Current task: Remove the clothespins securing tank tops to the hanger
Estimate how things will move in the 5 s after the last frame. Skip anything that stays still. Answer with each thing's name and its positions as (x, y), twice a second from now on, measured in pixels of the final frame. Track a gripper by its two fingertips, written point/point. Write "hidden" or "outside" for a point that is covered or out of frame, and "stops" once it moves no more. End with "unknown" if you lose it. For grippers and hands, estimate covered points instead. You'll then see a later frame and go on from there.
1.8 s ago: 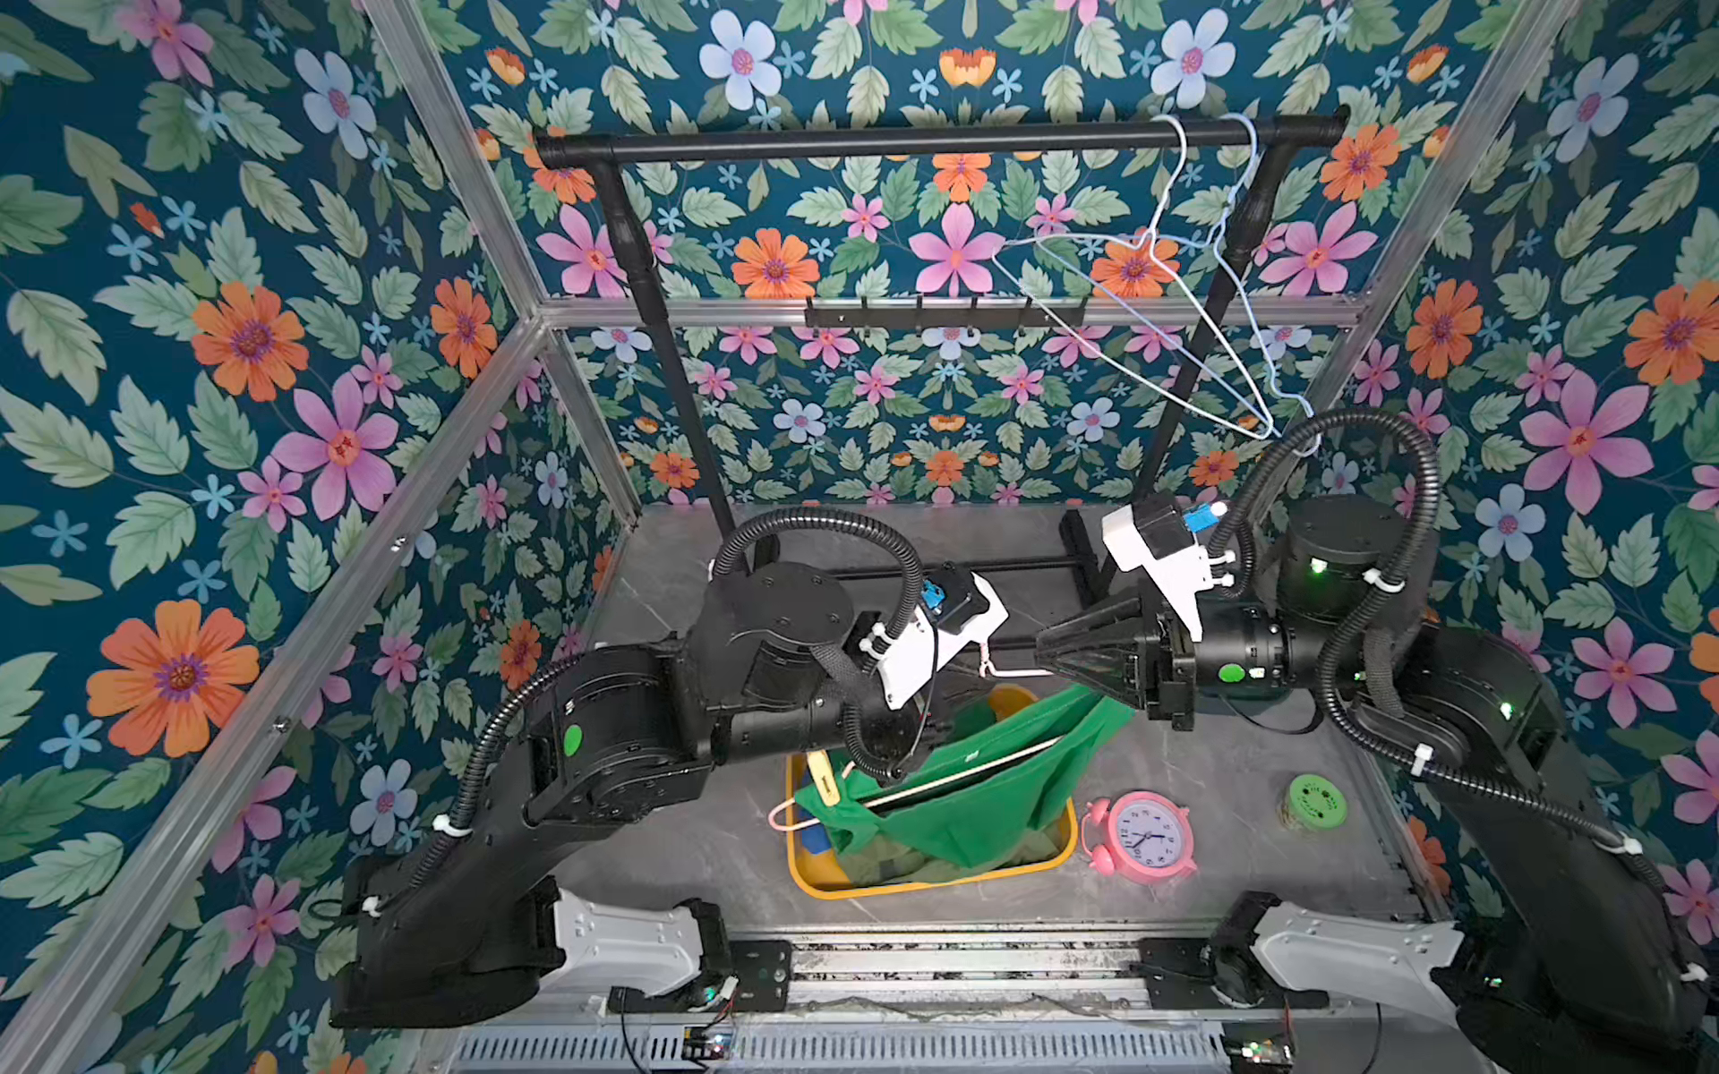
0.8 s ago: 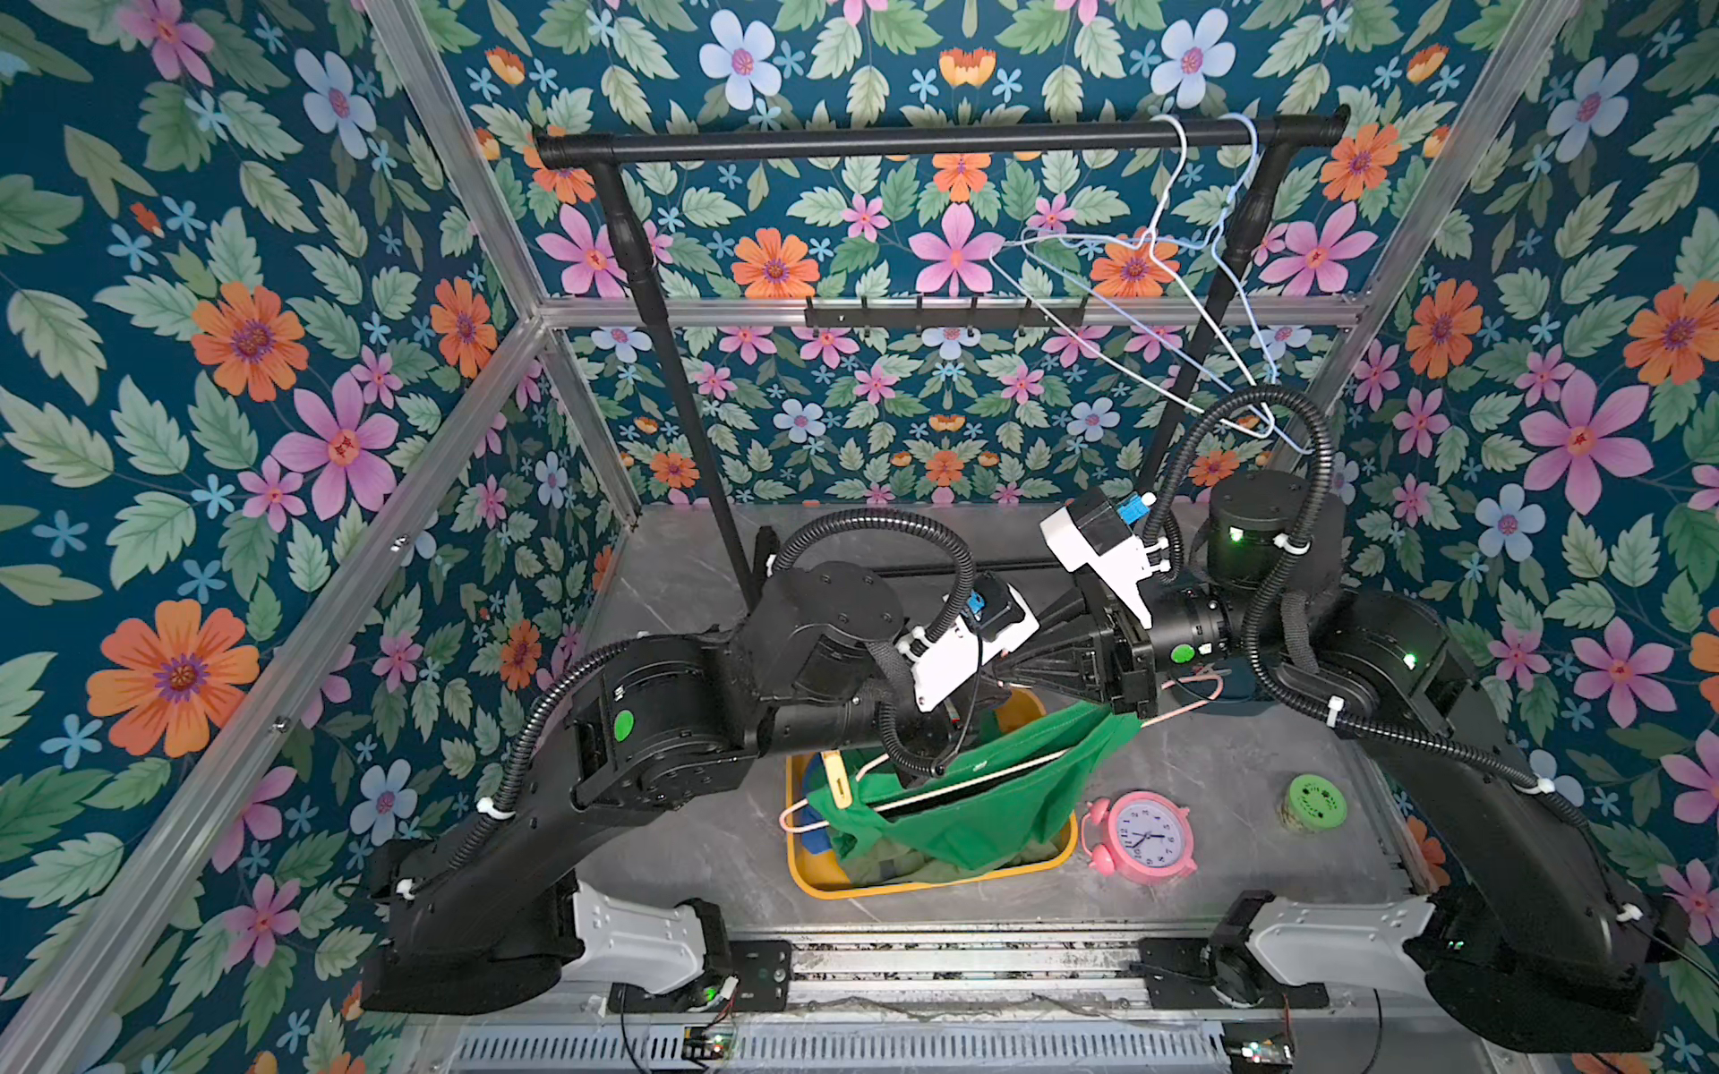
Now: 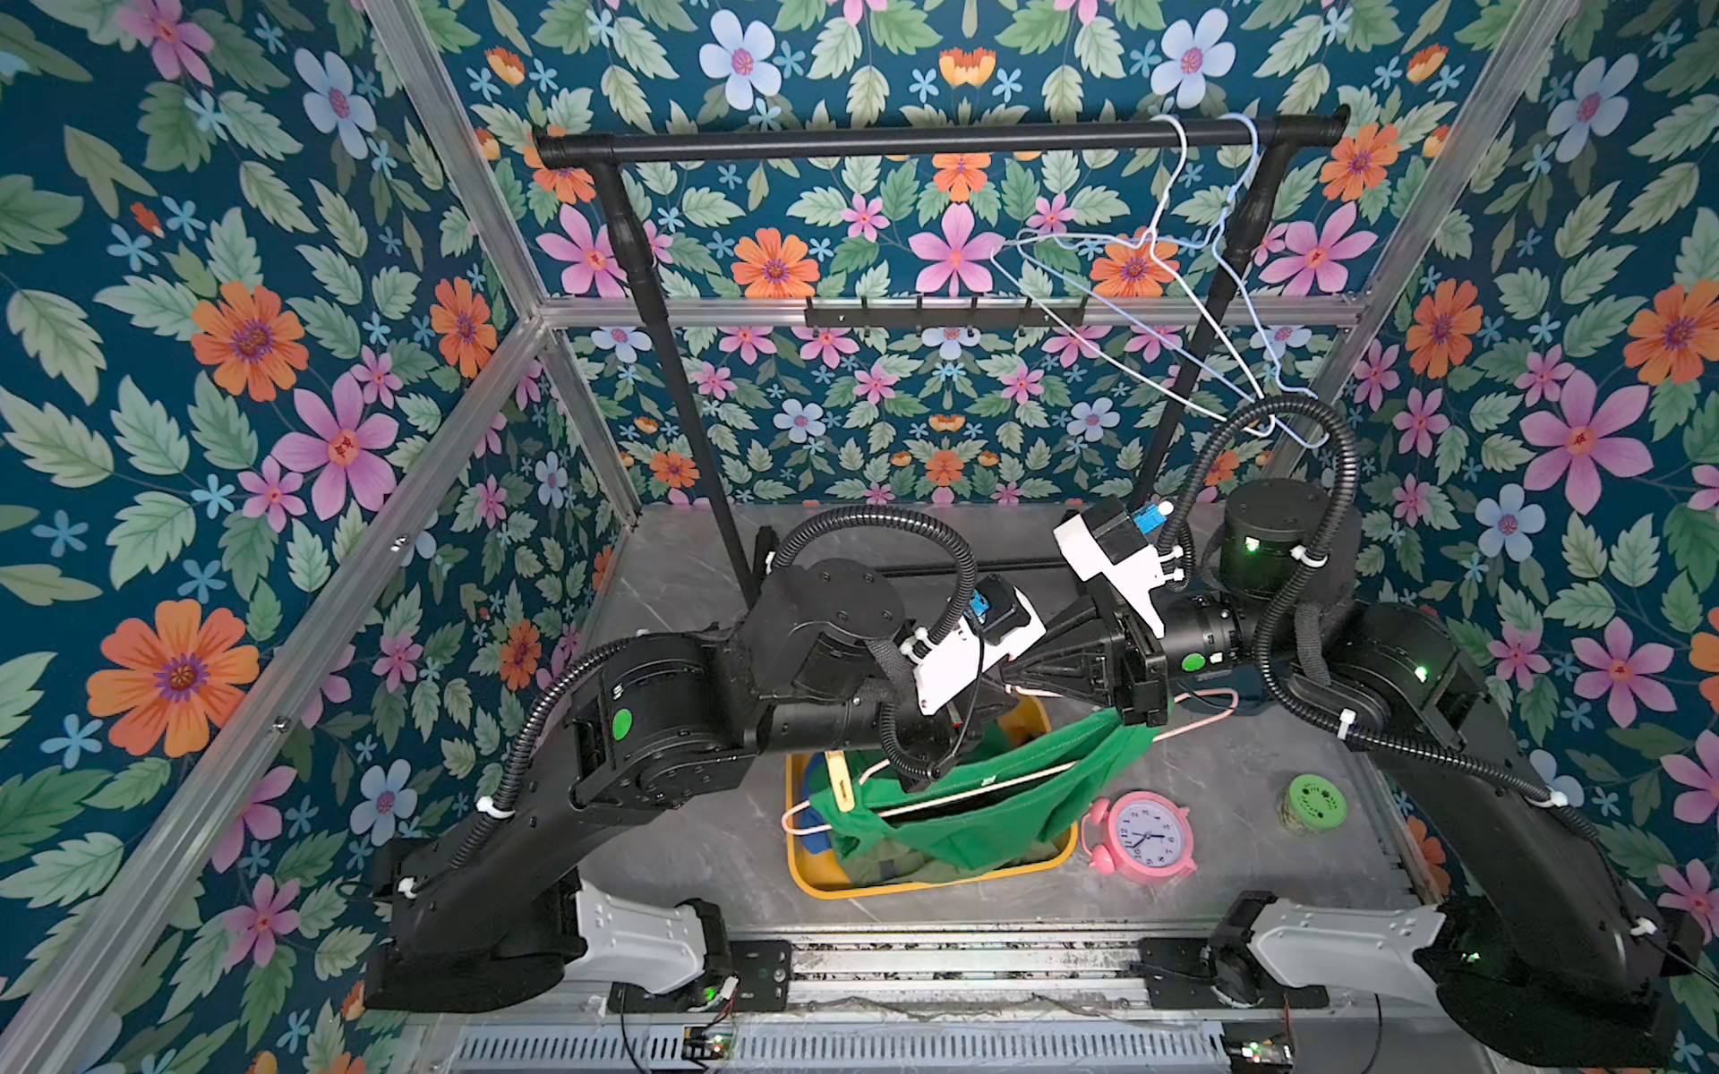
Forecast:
pink wire hanger: (1010, 736) (1011, 724) (1013, 712) (1054, 672) (1081, 693) (1086, 696) (1088, 692) (1088, 688) (1083, 683) (1068, 678) (1028, 677)
green tank top: (978, 797) (980, 795) (983, 792) (1006, 761) (1017, 768) (1016, 768) (1015, 765) (1012, 764) (1007, 762) (999, 760) (985, 765)
cream hooked clothespin: (838, 776) hidden hidden (874, 663) (885, 679) (884, 685) (887, 686) (890, 693) (886, 699) (867, 703) (828, 677)
robot's left gripper: (1015, 694)/(1017, 697) (1015, 693)/(1017, 697) (970, 645)/(998, 695) (878, 625)/(924, 704) (848, 617)/(910, 701) (892, 653)/(925, 706) (913, 671)/(941, 721) (901, 680)/(918, 714) (910, 688)/(920, 708) (898, 687)/(904, 699) (823, 649)/(830, 661)
robot's right gripper: (1002, 673)/(1001, 668) (1002, 671)/(1002, 668) (1000, 655)/(1000, 653) (1050, 598)/(1050, 596) (1085, 625)/(1084, 622) (1092, 634)/(1091, 631) (1098, 629)/(1097, 626) (1096, 622)/(1096, 619) (1097, 619)/(1096, 616) (1085, 613)/(1085, 610) (1044, 604)/(1043, 602)

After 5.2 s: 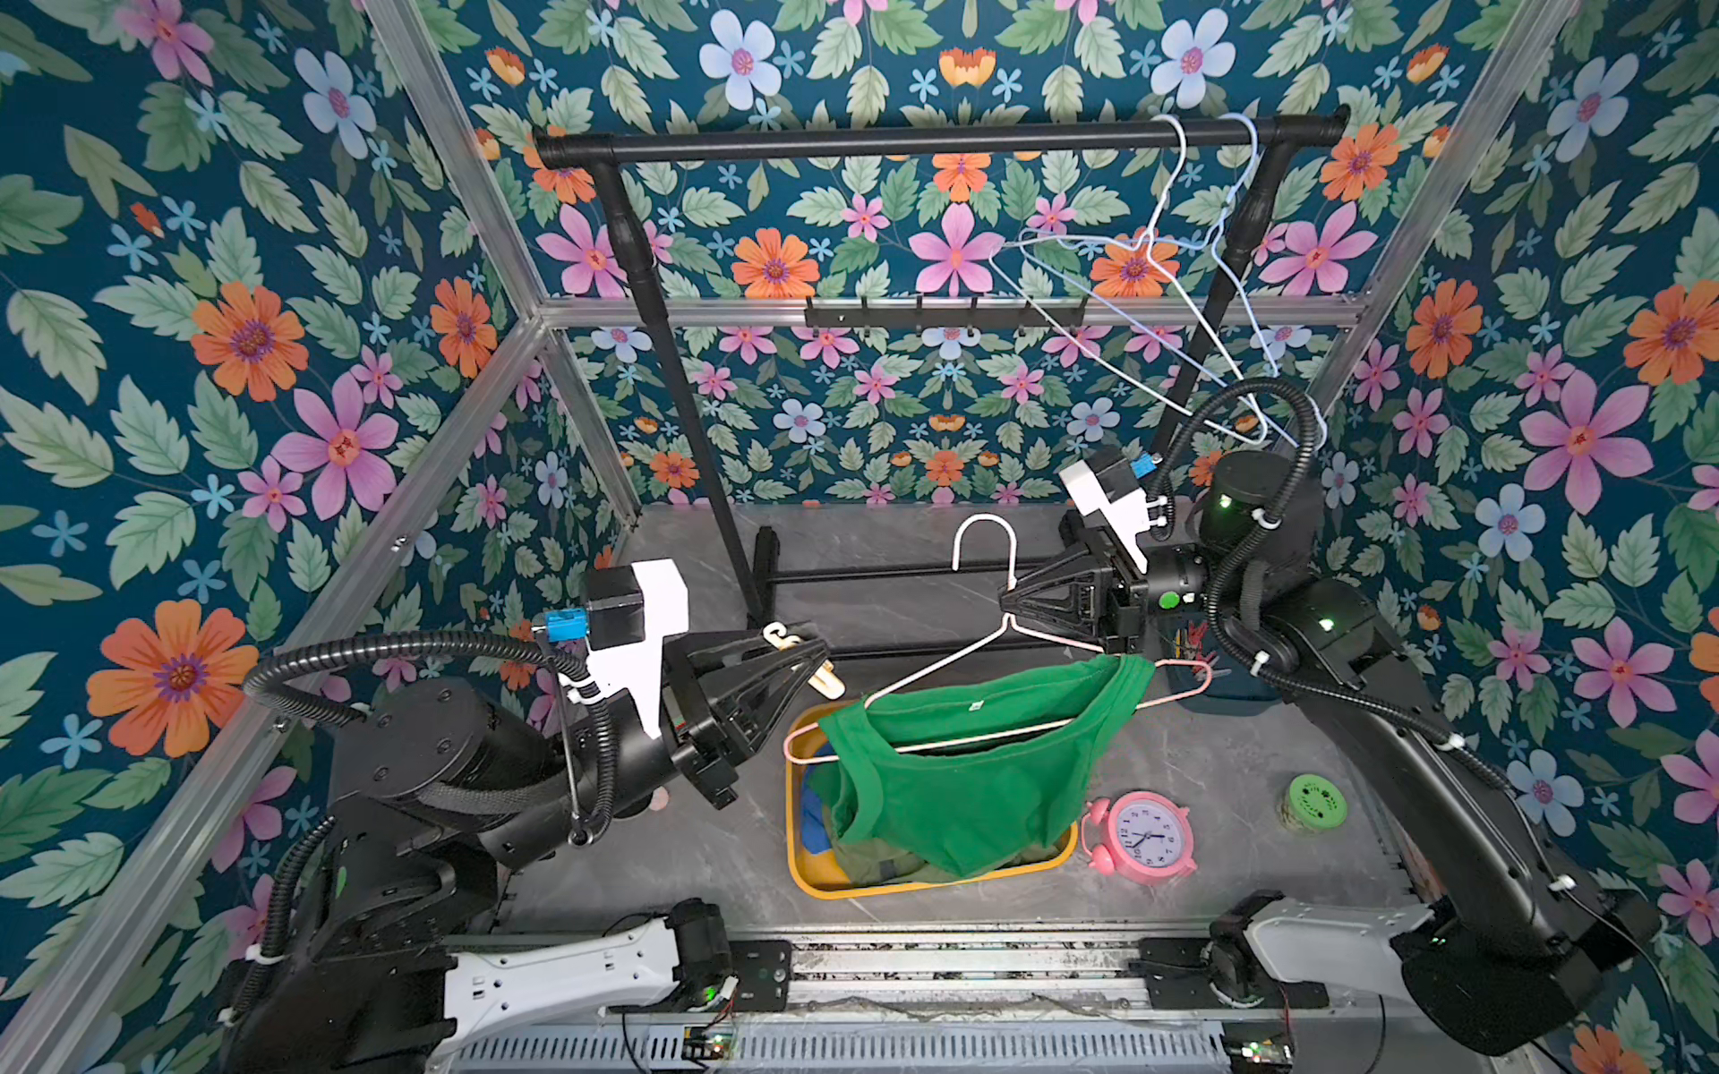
pink wire hanger: (1005, 677) (932, 706) (919, 736) (919, 758) stops
green tank top: (978, 768) (937, 789) stops
cream hooked clothespin: (806, 661) (849, 658) (882, 663) (940, 673) (925, 678) (918, 670) (951, 663) (993, 661) (1006, 663) stops
robot's left gripper: (818, 632)/(826, 644) (864, 628)/(871, 640) (889, 633)/(897, 646) (956, 643)/(963, 657) (940, 653)/(946, 666) (941, 638)/(948, 650) (962, 631)/(970, 643) (1011, 631)/(1019, 643) (1022, 633)/(1029, 646) (1036, 626)/(1044, 639) (1034, 624)/(1043, 638)
robot's right gripper: (1006, 600)/(1005, 599) (920, 633)/(920, 632) (893, 671)/(893, 670) (899, 703)/(900, 703) (910, 674)/(917, 668) (996, 664)/(990, 646) (1073, 694)/(1049, 662) (1041, 684)/(1015, 653) (1029, 688)/(1003, 658) (1017, 690)/(996, 663) (1012, 685)/(998, 666)

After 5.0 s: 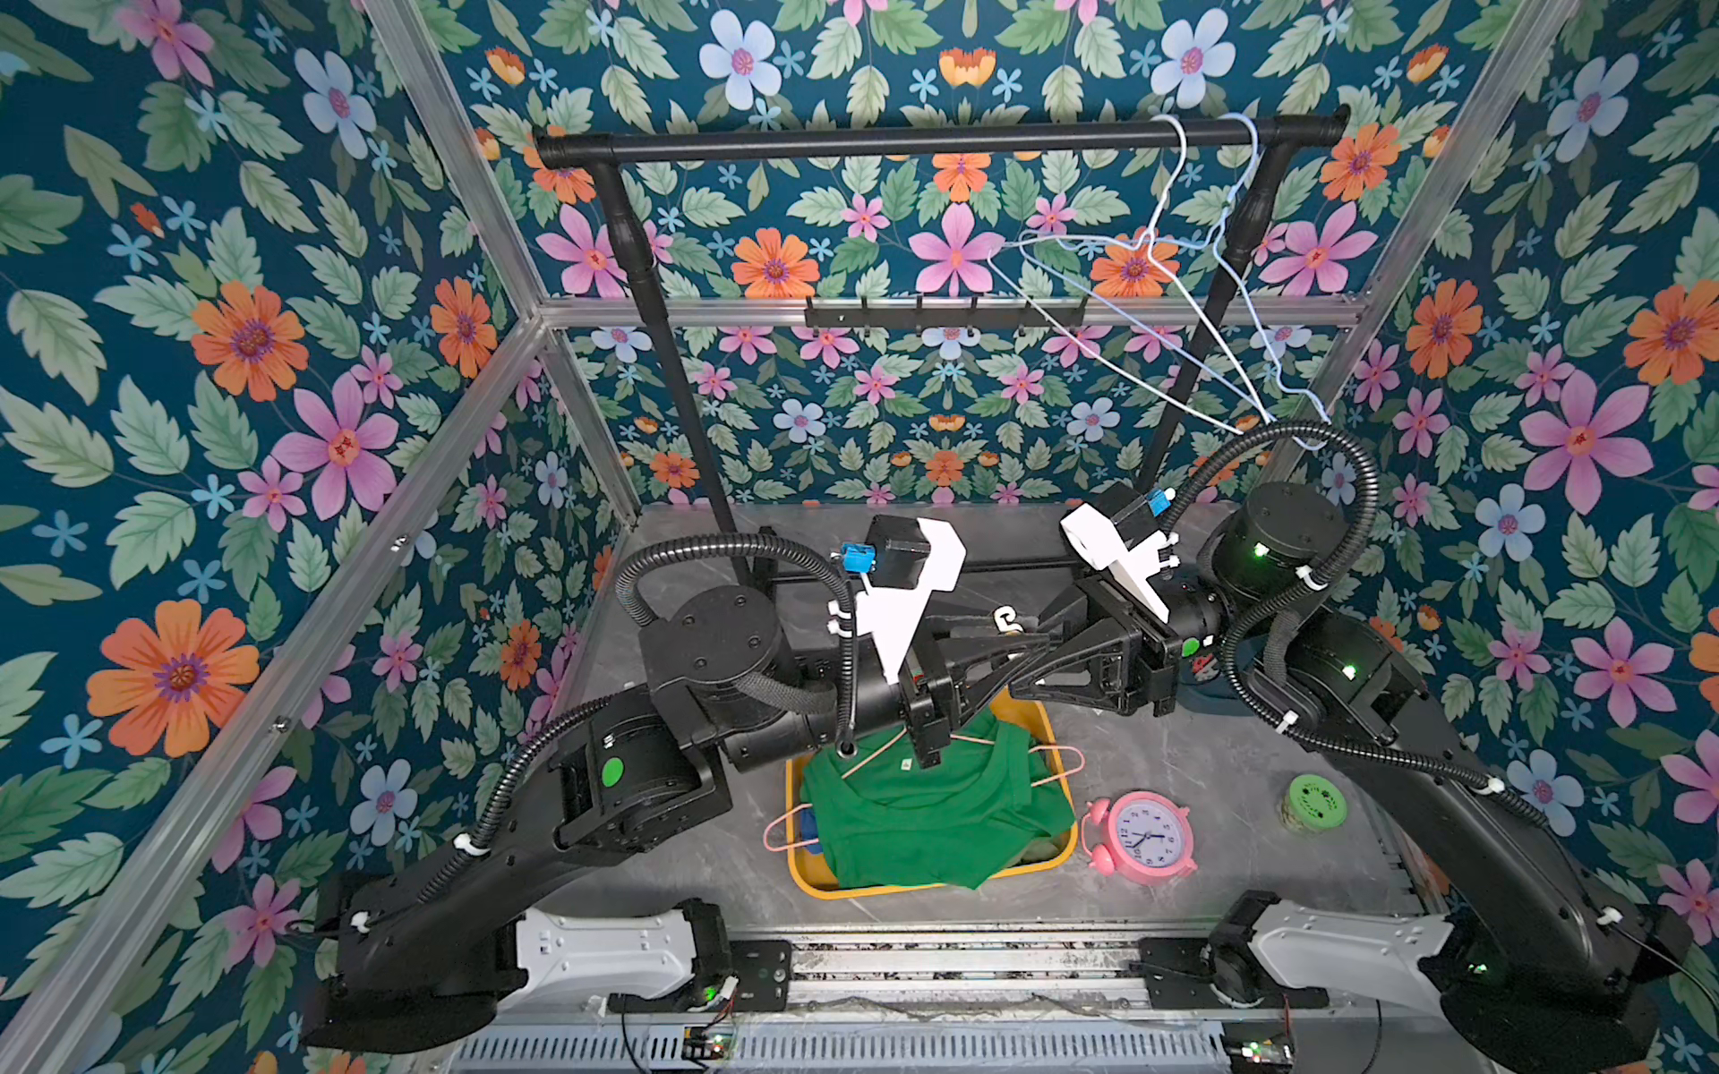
cream hooked clothespin: (1015, 652) (1002, 628) (1018, 598) (1101, 575) (1177, 590) (1191, 616) (1195, 637) stops
robot's left gripper: (1034, 624)/(1043, 638) (1025, 607)/(1056, 663) (929, 609)/(958, 668) (890, 603)/(924, 652) (939, 639)/(978, 682) (936, 650)/(976, 687) (936, 654)/(976, 691) (939, 650)/(981, 684) (890, 631)/(936, 652) (834, 623)/(881, 630) (821, 623)/(867, 633)
robot's right gripper: (1012, 685)/(998, 666) (1008, 678)/(995, 662) (994, 637)/(988, 624) (1079, 597)/(1081, 594) (1156, 588)/(1161, 596) (1178, 604)/(1184, 613) (1188, 632)/(1196, 640) (1193, 633)/(1206, 644) (1179, 631)/(1193, 642) (1072, 706)/(1080, 706) (936, 711)/(943, 710)

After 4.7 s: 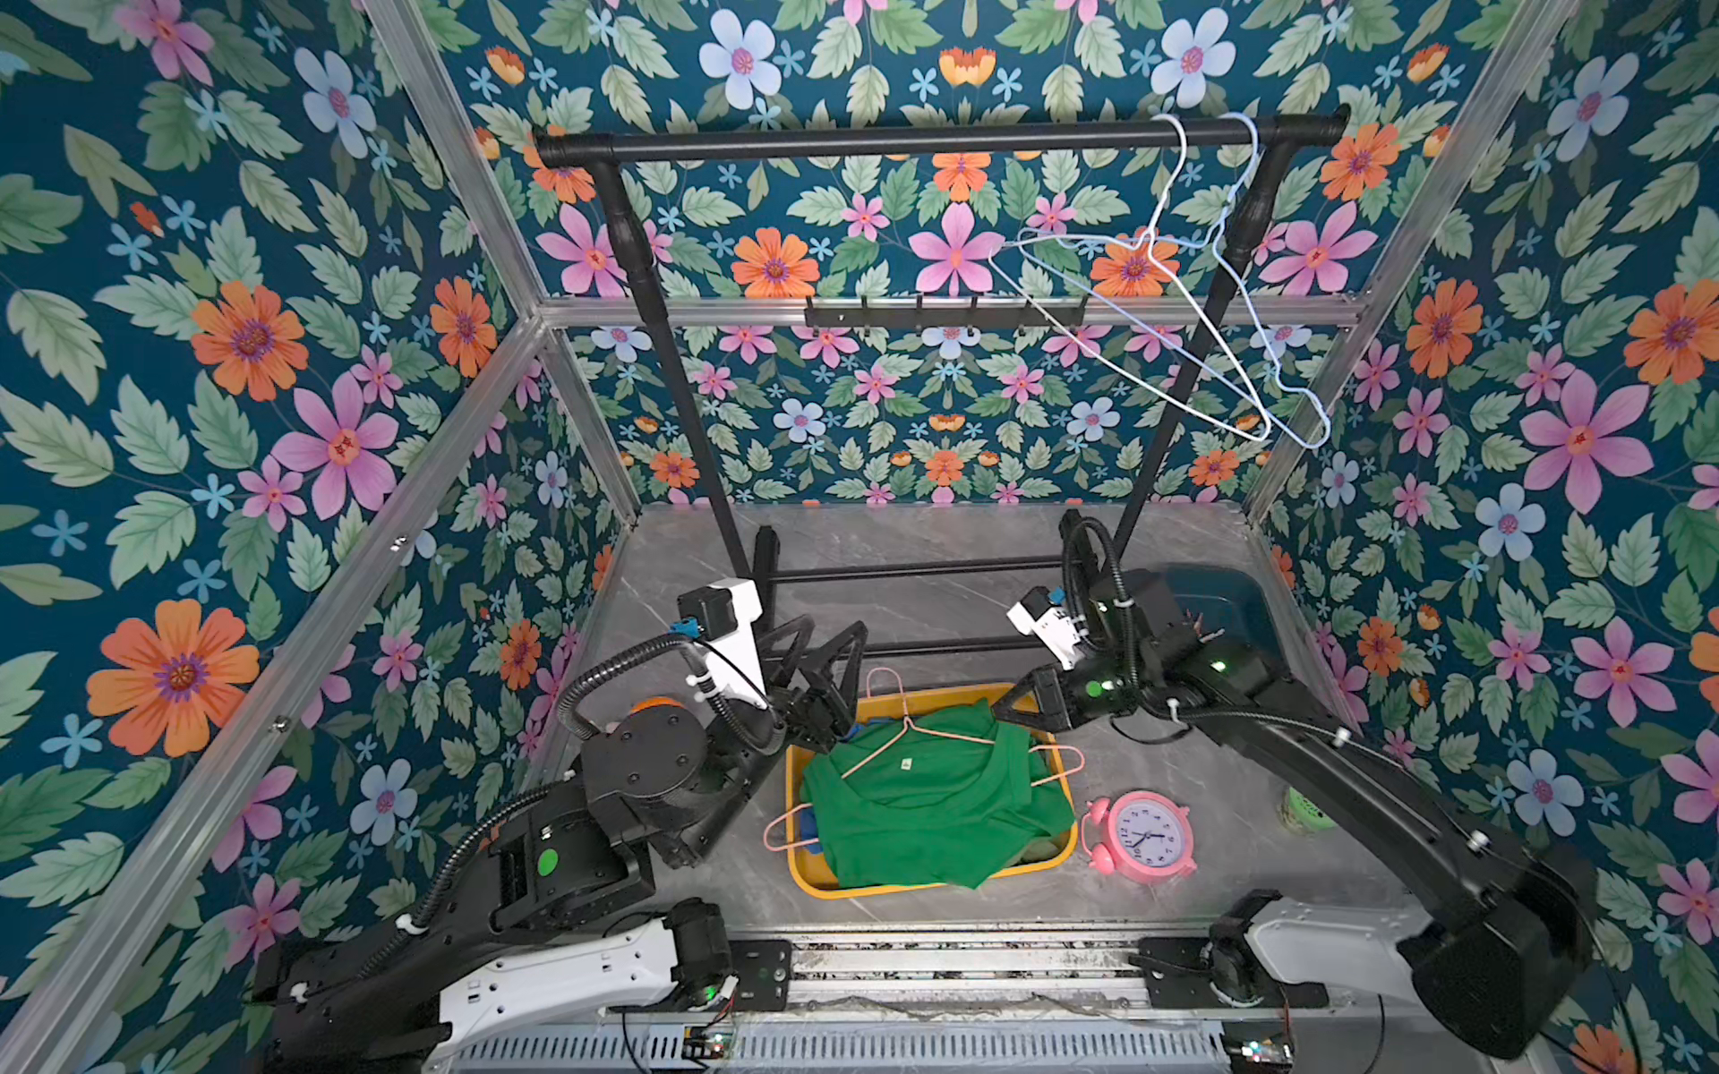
pink wire hanger: (919, 760) (919, 760) (917, 763) (916, 771) (911, 772) (909, 768) (934, 715) (970, 688) (990, 686) (1001, 688) (1005, 691)
green tank top: (937, 803) (937, 803) (937, 803) (937, 803) (936, 803) (936, 801) (942, 792) (954, 772) (964, 766) stops
robot's left gripper: (818, 619)/(865, 626) (847, 622)/(895, 636) (843, 638)/(890, 655) (840, 638)/(888, 654) (838, 641)/(886, 657) (835, 639)/(882, 655) (815, 630)/(869, 634) (798, 666)/(869, 656) (821, 690)/(896, 676) (834, 683)/(905, 667) (860, 673)/(878, 669)
robot's right gripper: (998, 714)/(1003, 713) (920, 713)/(927, 712) (907, 720)/(914, 720) (898, 731)/(903, 730) (891, 733)/(895, 732) (895, 726)/(896, 726) (927, 679)/(927, 678) (974, 643)/(975, 643) (1000, 633)/(1000, 632) (1005, 644)/(1006, 644) (1013, 645)/(1013, 645)

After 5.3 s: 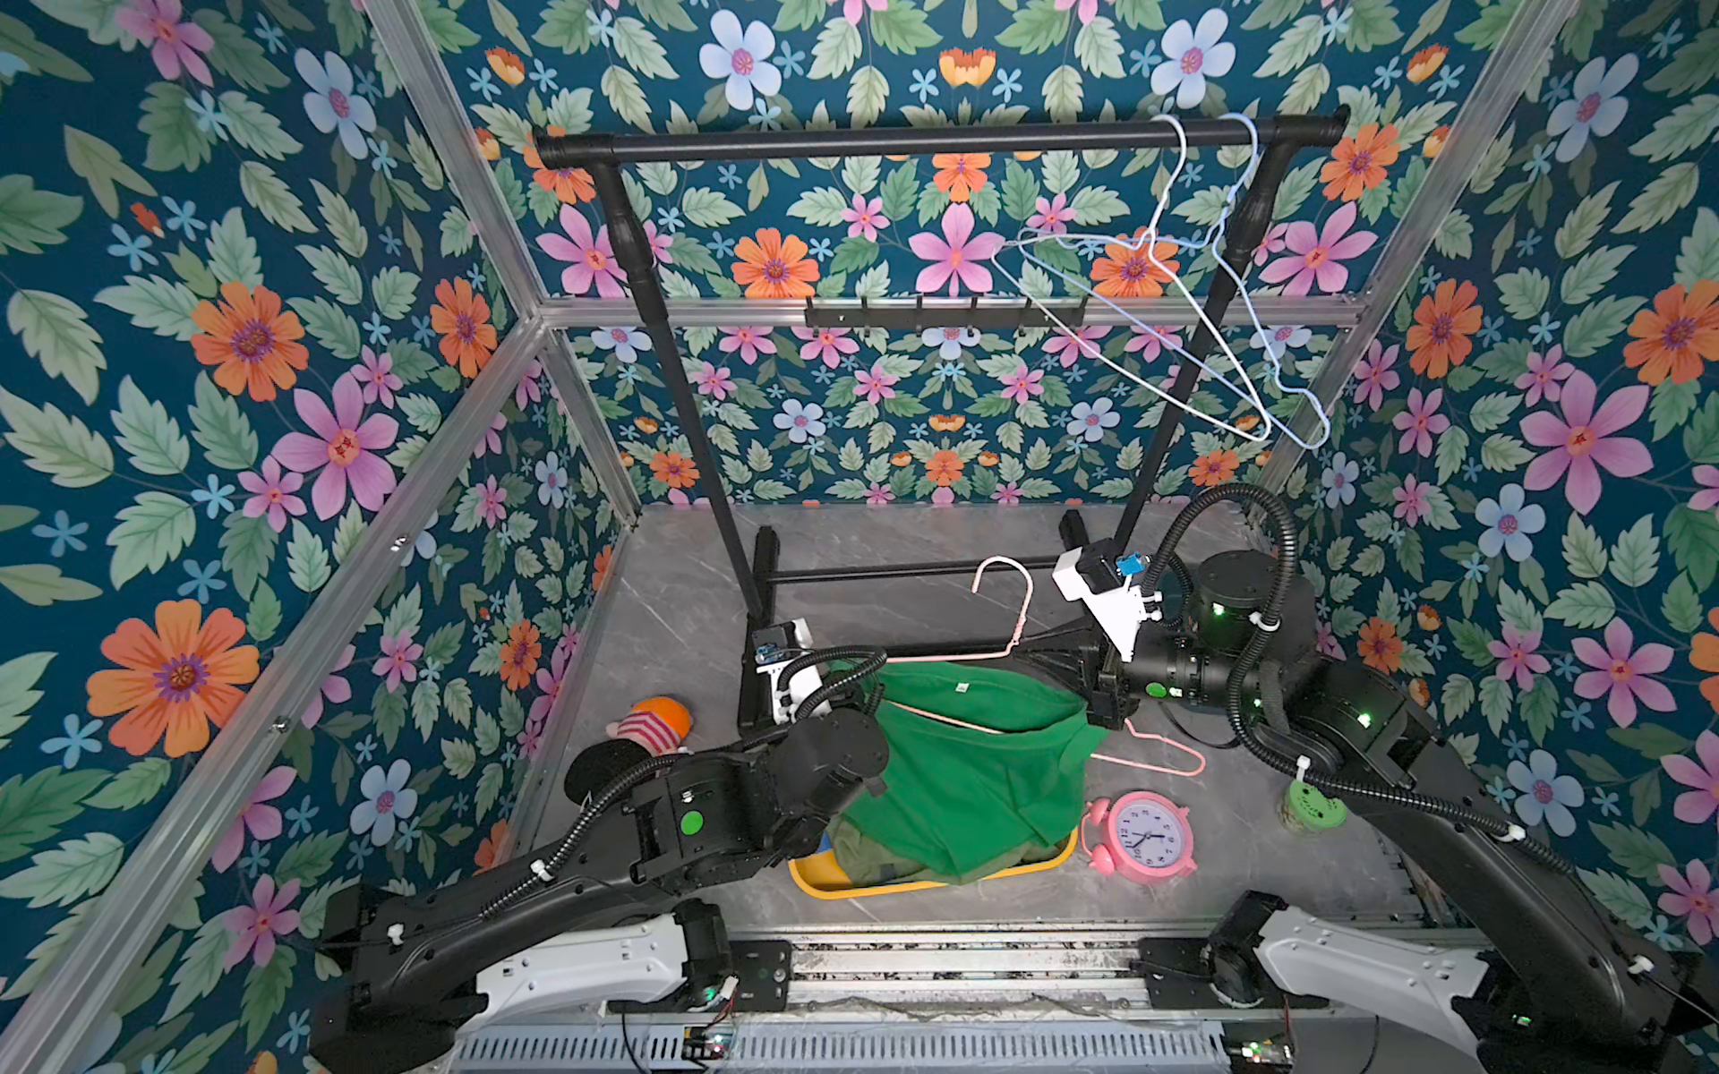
pink wire hanger: (1005, 693) (1014, 701) (998, 693) (947, 661) (933, 654) (900, 663) (865, 639) (890, 599) (916, 559) (965, 456) (993, 348)
green tank top: (964, 768) (953, 768) (942, 763) (921, 756) (930, 775) stops
robot's left gripper: (849, 671)/(851, 670) (800, 679)/(802, 678) (814, 683)/(816, 682) (792, 700)/(799, 698) (764, 680)/(805, 670) (789, 620)/(862, 631) (729, 655)/(793, 661) (719, 653)/(782, 657) (743, 619)/(810, 622) (776, 618)/(843, 625) (842, 642)/(908, 656)
robot's right gripper: (1013, 651)/(1013, 650) (1033, 663)/(1034, 663) (1017, 649)/(1017, 649) (952, 609)/(952, 609) (956, 613)/(956, 613) (912, 616)/(912, 616) (879, 593)/(879, 593) (870, 579)/(870, 579) (919, 522)/(919, 522) (981, 417)/(982, 417) (988, 306)/(989, 306)

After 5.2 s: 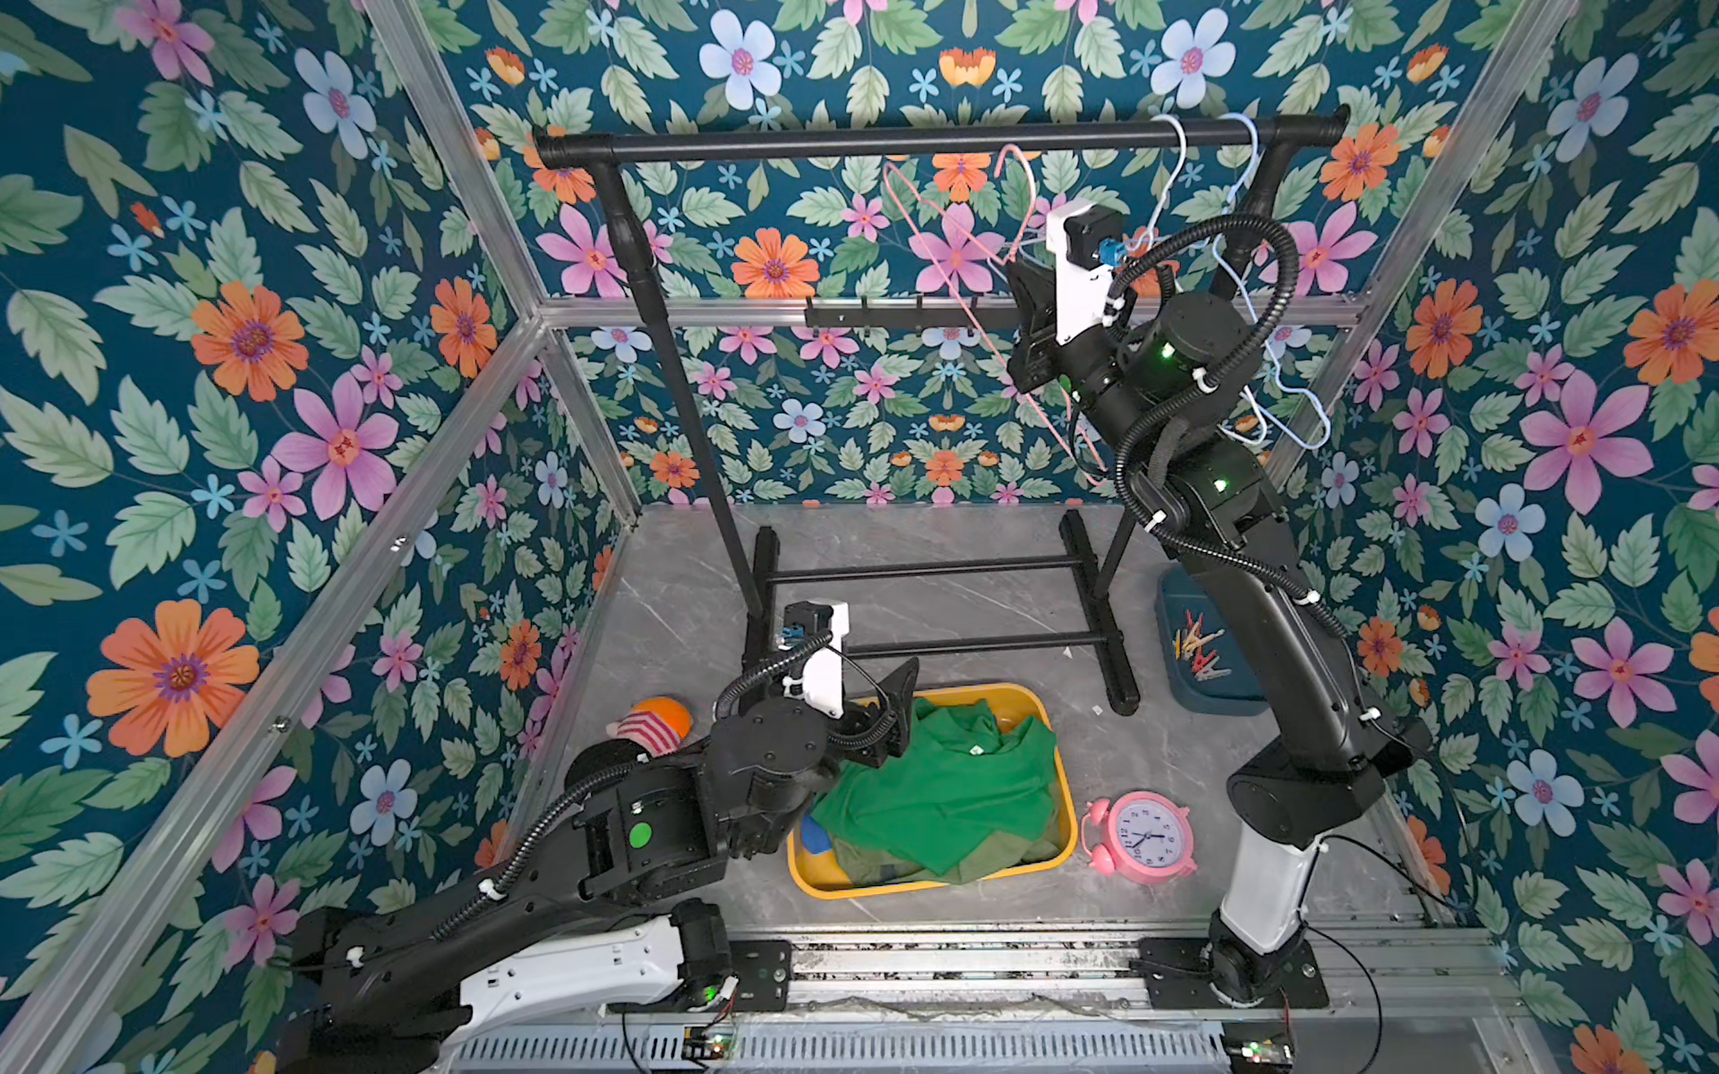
pink wire hanger: (999, 311) (1020, 283) (1042, 256) (1047, 264) (1037, 294) (1062, 324) stops
robot's left gripper: (851, 646)/(917, 660) (863, 659)/(925, 674) (872, 653)/(936, 666) (874, 653)/(937, 665) (864, 645)/(929, 658) (808, 631)/(889, 642) (748, 633)/(833, 634) (659, 650)/(757, 634) (654, 670)/(731, 646) (658, 690)/(727, 670) (660, 672)/(727, 655)
robot's right gripper: (1006, 268)/(1006, 268) (1043, 221)/(1043, 221) (1093, 183)/(1093, 183) (1074, 208)/(1074, 208) (1042, 247)/(1062, 240) (1040, 261)/(1116, 230) (1095, 391)/(1157, 351) (1073, 607)/(1118, 580) (1078, 643)/(1134, 627) (1110, 629)/(1176, 630) (1170, 642)/(1241, 659)

